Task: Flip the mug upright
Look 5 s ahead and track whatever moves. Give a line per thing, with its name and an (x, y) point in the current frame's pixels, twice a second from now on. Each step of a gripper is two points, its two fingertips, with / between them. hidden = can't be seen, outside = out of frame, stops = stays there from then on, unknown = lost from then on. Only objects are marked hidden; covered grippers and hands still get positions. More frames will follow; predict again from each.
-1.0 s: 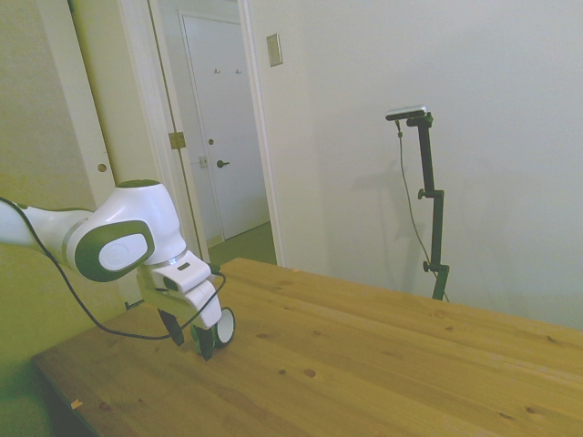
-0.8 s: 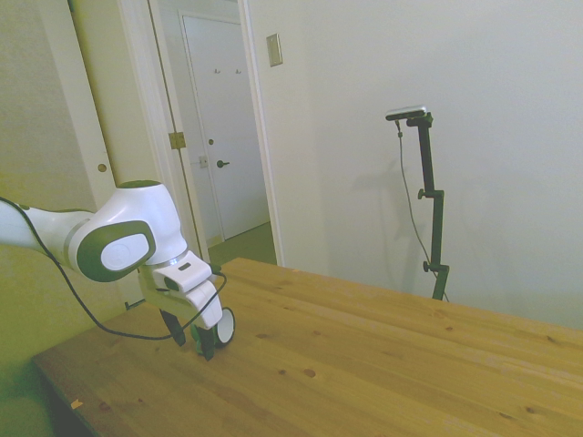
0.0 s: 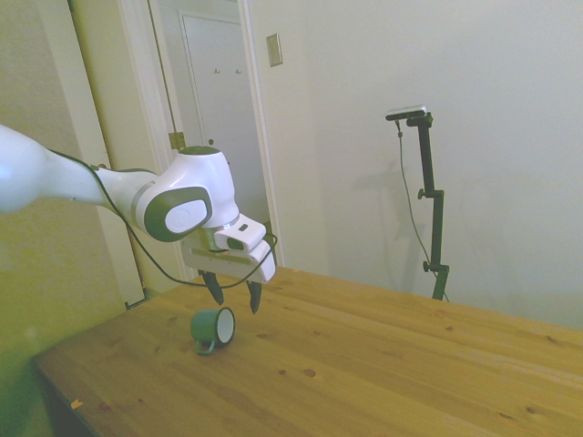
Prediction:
green mug: (212, 330) (212, 330) (212, 330) (212, 330) (212, 330) (212, 330) (212, 330) (211, 329) (208, 329) (210, 322) (216, 311)
gripper: (253, 309)/(222, 301) (243, 312)/(210, 301) (250, 314)/(218, 302) (237, 314)/(208, 298) (226, 320)/(200, 301) (214, 322)/(190, 302) (206, 321)/(183, 300) (206, 320)/(187, 303) (204, 320)/(193, 310) (198, 313)/(197, 313) (202, 297)/(202, 297)

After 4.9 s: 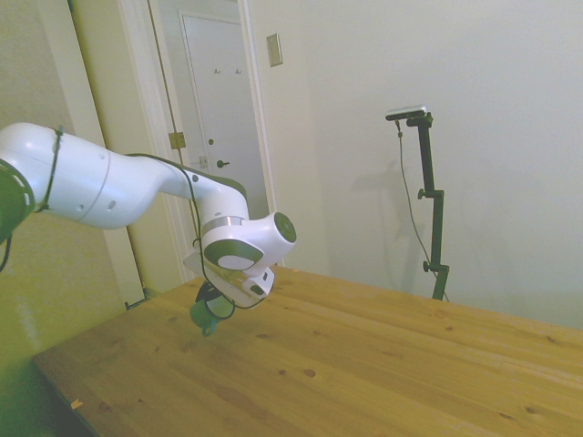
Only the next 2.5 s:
green mug: (210, 310) (239, 311) (260, 321) (275, 333) (278, 338) (280, 341)
gripper: (199, 299)/(199, 299) (224, 303)/(224, 303) (247, 316)/(247, 316) (261, 330)/(261, 330) (263, 333)/(263, 333) (266, 323)/(255, 322)

